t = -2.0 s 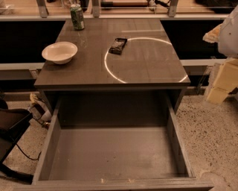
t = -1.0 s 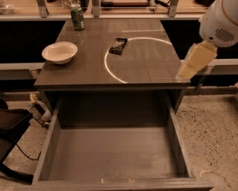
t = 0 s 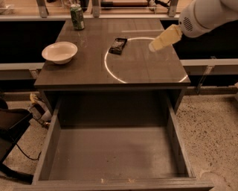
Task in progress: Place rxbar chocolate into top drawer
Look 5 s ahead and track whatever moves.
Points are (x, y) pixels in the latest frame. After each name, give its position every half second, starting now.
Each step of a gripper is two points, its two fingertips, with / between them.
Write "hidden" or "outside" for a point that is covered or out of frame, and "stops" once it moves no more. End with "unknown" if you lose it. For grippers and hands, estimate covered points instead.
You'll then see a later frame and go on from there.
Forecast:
robot gripper: (151, 48)/(179, 19) (143, 39)/(171, 18) (139, 38)/(170, 20) (122, 34)/(162, 24) (112, 32)/(158, 28) (108, 35)/(151, 33) (104, 38)/(145, 38) (100, 40)/(140, 39) (97, 42)/(137, 40) (96, 44)/(135, 43) (97, 46)/(135, 45)

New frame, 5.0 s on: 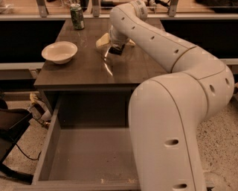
black rxbar chocolate bar: (118, 46) (118, 46) (118, 46) (117, 46) (115, 47) (118, 42) (123, 36) (127, 31) (130, 31) (136, 40) (143, 50)
robot gripper: (97, 46)/(135, 45) (97, 48)/(133, 45) (99, 48)/(132, 45) (103, 47)/(129, 44) (108, 46)/(123, 44) (111, 42)/(126, 40) (116, 35)/(131, 33) (118, 30)/(135, 28) (121, 31)/(139, 28) (127, 39)/(145, 36) (133, 49)/(151, 45)

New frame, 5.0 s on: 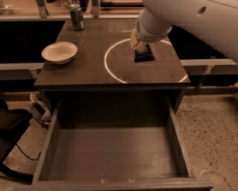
black rxbar chocolate bar: (143, 50) (149, 64) (150, 72) (149, 83) (147, 104) (138, 122) (127, 132) (125, 132) (122, 132) (117, 133) (114, 134)
robot gripper: (133, 49)/(151, 45) (138, 62)/(154, 57) (139, 70)/(154, 65) (138, 81)/(152, 76) (135, 103)/(148, 97) (127, 121)/(139, 115) (117, 132)/(128, 126) (115, 133)/(125, 126) (112, 134)/(123, 126) (107, 135)/(117, 128) (105, 137)/(115, 129)

